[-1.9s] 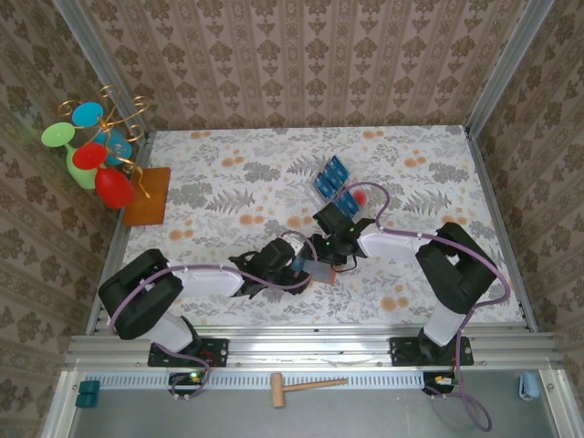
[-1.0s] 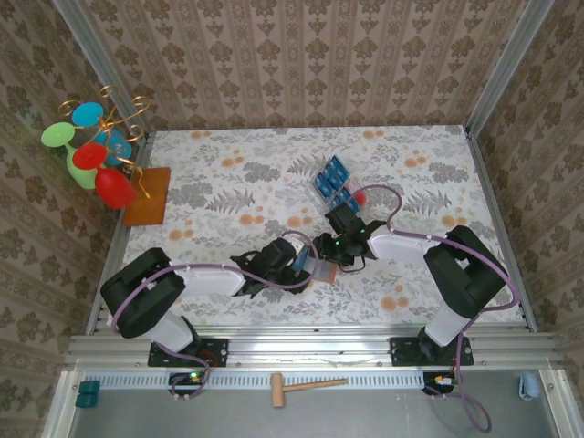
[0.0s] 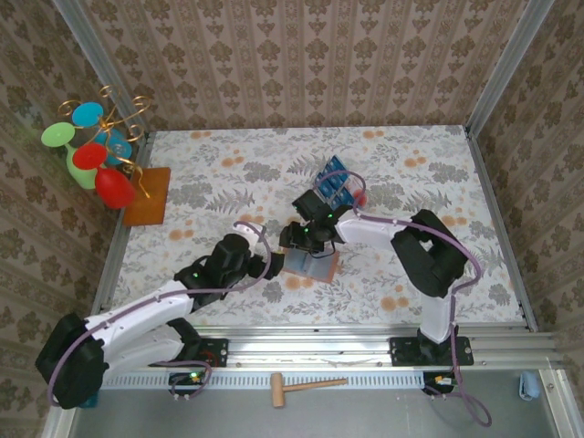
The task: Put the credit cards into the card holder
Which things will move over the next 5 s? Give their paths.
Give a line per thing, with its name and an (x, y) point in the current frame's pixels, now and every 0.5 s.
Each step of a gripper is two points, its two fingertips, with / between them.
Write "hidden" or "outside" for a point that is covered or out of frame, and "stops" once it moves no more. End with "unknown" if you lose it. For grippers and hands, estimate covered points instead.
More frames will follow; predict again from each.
robot's left gripper: (249, 242)/(279, 253) (246, 246)/(276, 256) (242, 246)/(272, 253) (235, 240)/(266, 242) (236, 241)/(267, 243) (238, 241)/(268, 243) stops
robot's right gripper: (284, 244)/(298, 247) (280, 245)/(294, 247) (292, 261)/(306, 262) (300, 290)/(316, 289) (309, 280)/(324, 280) (311, 269)/(326, 268) (322, 202)/(337, 203) (336, 204)/(345, 202) (339, 210)/(348, 207) (338, 209)/(341, 208) (338, 206)/(338, 206)

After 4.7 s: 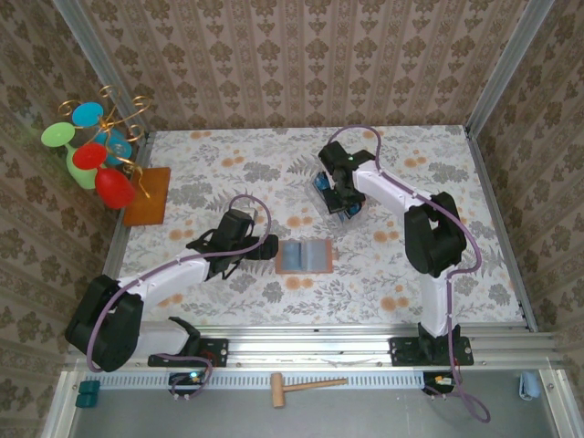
blue credit card: (342, 209) (335, 196) (328, 207) (318, 244) (311, 245) (309, 247) stops
robot's left gripper: (242, 240)/(272, 242) (243, 238)/(273, 240) (252, 238)/(281, 246) (254, 242)/(283, 255) (252, 245)/(281, 257) (252, 245)/(281, 257) (252, 244)/(281, 256) (255, 243)/(284, 256) (253, 247)/(281, 259) stops
robot's right gripper: (339, 208)/(339, 208) (337, 201)/(337, 201) (327, 218)/(327, 218) (324, 245)/(324, 245) (313, 241)/(313, 241) (314, 247)/(314, 247) stops

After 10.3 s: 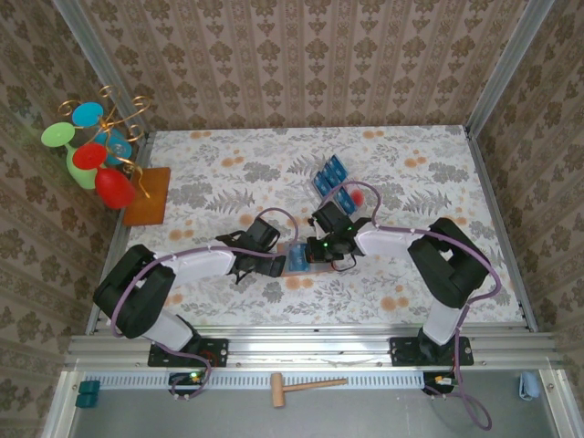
robot's left gripper: (246, 254)/(276, 263) (245, 252)/(274, 261) (241, 250)/(271, 257) (243, 251)/(273, 258) (244, 250)/(274, 257) (245, 249)/(274, 257) (239, 246)/(269, 253) (234, 238)/(265, 243) (241, 248)/(272, 254) stops
robot's right gripper: (308, 257)/(308, 257) (305, 256)/(305, 256) (306, 251)/(306, 251) (306, 252)/(306, 252) (302, 251)/(302, 251) (299, 251)/(299, 251) (298, 242)/(305, 242) (305, 240)/(318, 240) (312, 247)/(325, 246) (312, 248)/(324, 247) (308, 250)/(319, 249)

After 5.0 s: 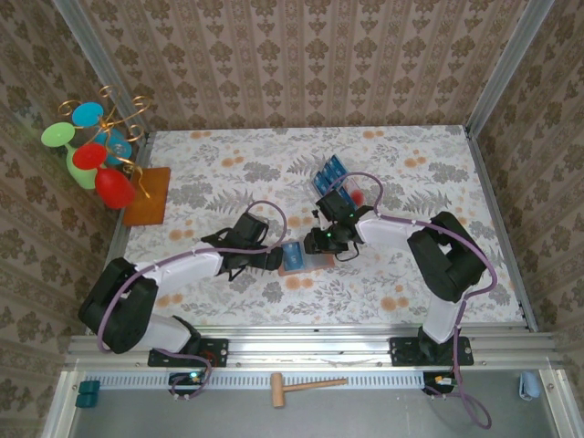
robot's left gripper: (246, 249)/(275, 256) (260, 249)/(289, 259) (273, 255)/(301, 268) (280, 251)/(307, 266) (277, 253)/(304, 269) (277, 253)/(304, 269) (277, 253)/(304, 269) (277, 253)/(304, 269) (277, 253)/(304, 269) (277, 253)/(304, 269) (276, 249)/(304, 264)

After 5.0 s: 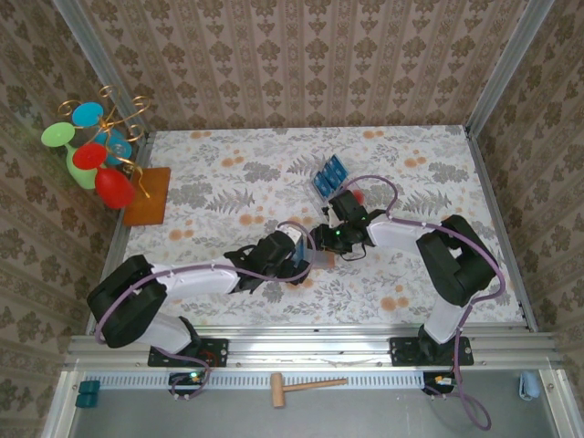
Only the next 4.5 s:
robot's left gripper: (276, 249)/(304, 264) (279, 249)/(306, 264) (278, 253)/(304, 268) (279, 248)/(306, 264) (278, 251)/(305, 266) (277, 251)/(304, 265) (277, 250)/(304, 264) (278, 250)/(304, 264) (277, 250)/(304, 264) (266, 244)/(294, 256)
robot's right gripper: (309, 246)/(322, 248) (305, 247)/(317, 250) (305, 247)/(317, 250) (305, 248)/(317, 250) (305, 248)/(317, 250) (303, 238)/(316, 241) (313, 244)/(326, 247) (313, 247)/(325, 250) (308, 242)/(320, 245) (294, 237)/(307, 239)

